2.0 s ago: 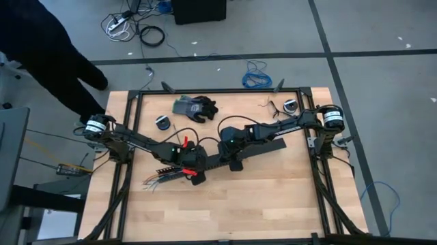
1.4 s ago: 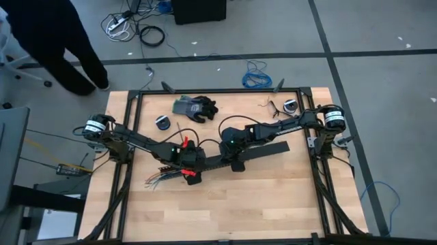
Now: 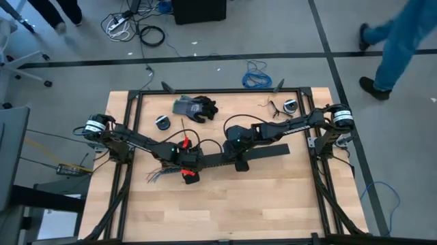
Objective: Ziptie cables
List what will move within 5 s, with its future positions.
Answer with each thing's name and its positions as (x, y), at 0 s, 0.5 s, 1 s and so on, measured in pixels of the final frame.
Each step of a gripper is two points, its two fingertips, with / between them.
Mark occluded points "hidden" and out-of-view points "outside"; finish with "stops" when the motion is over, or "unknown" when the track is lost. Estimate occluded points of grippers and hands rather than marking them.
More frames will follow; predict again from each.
black cable duct cover: (245, 156) (241, 156) (238, 157) (238, 157) (238, 158) (238, 158) (238, 159) (238, 159) (237, 158) stops
robot's left gripper: (196, 159)/(198, 167) (196, 159)/(198, 167) (196, 159)/(198, 167) (198, 157)/(200, 171) (191, 154)/(193, 170) (187, 156)/(189, 171) (187, 158)/(188, 171) (189, 160)/(191, 169) stops
robot's right gripper: (224, 158)/(224, 158) (222, 161)/(222, 161) (218, 163)/(218, 163) (219, 164)/(219, 164) (221, 165)/(221, 165) (221, 165)/(221, 165) (220, 165)/(220, 165) (219, 165)/(219, 165) (216, 165)/(216, 165) (217, 157)/(217, 157) (221, 159)/(221, 159)

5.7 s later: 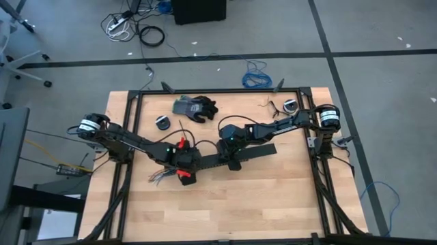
black cable duct cover: (231, 157) (232, 158) (232, 159) (232, 159) (231, 160) (229, 156) (228, 153) (228, 153) (229, 154) (226, 155) (221, 157)
robot's left gripper: (194, 157)/(196, 170) (183, 157)/(186, 171) (185, 159)/(187, 170) (186, 161)/(187, 171) (187, 161)/(188, 171) (187, 160)/(189, 169) (187, 160)/(189, 169) (177, 156)/(181, 169) (177, 160)/(179, 170) stops

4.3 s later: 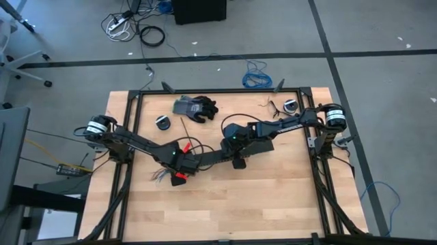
black cable duct cover: (229, 154) (221, 157) (221, 157) (222, 158) (224, 160) (226, 160) (225, 160) stops
black slotted cable duct: (208, 160) (210, 159) (210, 160) (211, 161) (213, 162) (214, 163) stops
thin zip tie: (188, 136) (190, 136) (191, 135) (193, 136) (194, 137) stops
robot's left gripper: (177, 160)/(179, 168) (179, 159)/(180, 168) (179, 156)/(180, 167) (171, 154)/(172, 168) (174, 162)/(174, 172) (175, 164)/(175, 172) (178, 166)/(179, 174) (180, 165)/(181, 174) (176, 163)/(176, 178) (175, 162)/(175, 175) (176, 163)/(176, 173)
robot's right gripper: (224, 159)/(224, 159) (216, 162)/(216, 162) (214, 163)/(214, 163) (216, 164)/(216, 164) (218, 167)/(218, 167) (220, 159)/(220, 159) (224, 160)/(224, 160) (219, 163)/(219, 163) stops

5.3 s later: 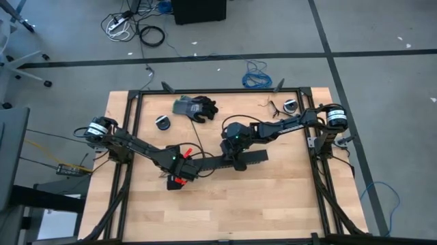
robot's left gripper: (176, 163)/(176, 173) (176, 163)/(176, 173) (175, 162)/(176, 173) (176, 161)/(178, 174) (167, 161)/(167, 175) (164, 166)/(170, 177) (161, 168)/(163, 172) (168, 168)/(168, 168) (171, 169)/(171, 169) (175, 171)/(175, 171) (175, 171)/(175, 171)

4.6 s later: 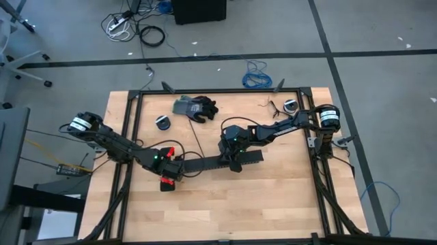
robot's right gripper: (218, 163)/(218, 163) (216, 164)/(216, 164) (213, 160)/(213, 160) (238, 139)/(238, 139) (265, 137)/(265, 137) (269, 147)/(269, 147) (262, 149)/(262, 149) (259, 148)/(259, 148) (266, 142)/(266, 142) (257, 136)/(257, 136) (235, 153)/(235, 153)

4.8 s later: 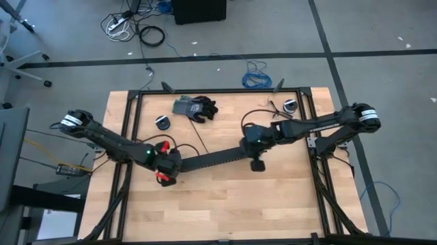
black cable duct cover: (217, 158) (218, 158) (219, 158) (218, 158) (219, 155) (220, 145) (222, 140) stops
black slotted cable duct: (217, 160) (218, 160) (219, 160) (218, 160) (219, 157) (220, 147) (222, 142) stops
bundle of colored wires: (208, 162) (209, 162) (209, 162) (209, 162) (209, 158) (211, 147) (212, 143) stops
thin zip tie: (198, 136) (199, 136) (198, 136) (197, 137) (205, 136) (212, 130) (213, 127) stops
robot's left gripper: (174, 165)/(174, 165) (176, 169)/(176, 169) (180, 171)/(180, 171) (181, 172)/(181, 172) (166, 163)/(166, 163) (166, 149)/(166, 149) (158, 145)/(158, 145) (159, 144)/(160, 146) (159, 138)/(163, 148) (165, 133)/(170, 141) (182, 144)/(184, 154)
robot's right gripper: (240, 156)/(240, 156) (229, 153)/(229, 153) (227, 154)/(227, 154) (223, 158)/(223, 158) (224, 157)/(224, 157) (225, 143)/(225, 143) (225, 139)/(225, 139) (226, 139)/(226, 139) (225, 138)/(225, 138) (246, 135)/(246, 135) (260, 146)/(260, 146)

